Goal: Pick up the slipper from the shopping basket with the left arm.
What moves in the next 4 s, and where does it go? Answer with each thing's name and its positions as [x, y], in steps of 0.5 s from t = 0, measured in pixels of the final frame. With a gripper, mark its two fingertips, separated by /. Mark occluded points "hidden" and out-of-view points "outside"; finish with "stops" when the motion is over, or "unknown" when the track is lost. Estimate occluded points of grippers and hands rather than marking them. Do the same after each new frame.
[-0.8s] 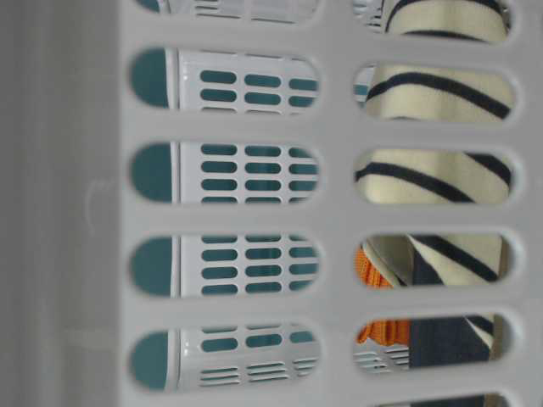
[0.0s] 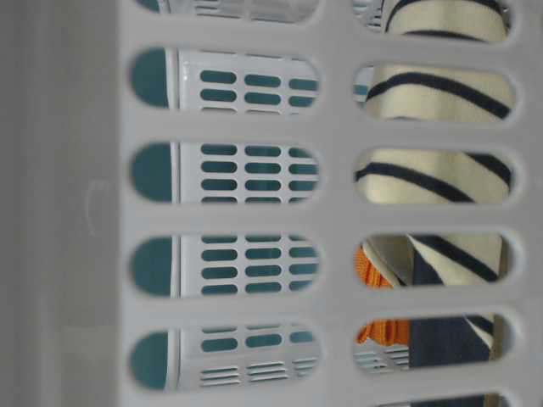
black robot gripper: outside [212, 224]/[174, 125] [263, 223]/[240, 139] [326, 223]/[323, 156] [389, 222]/[406, 174] outside outside outside outside

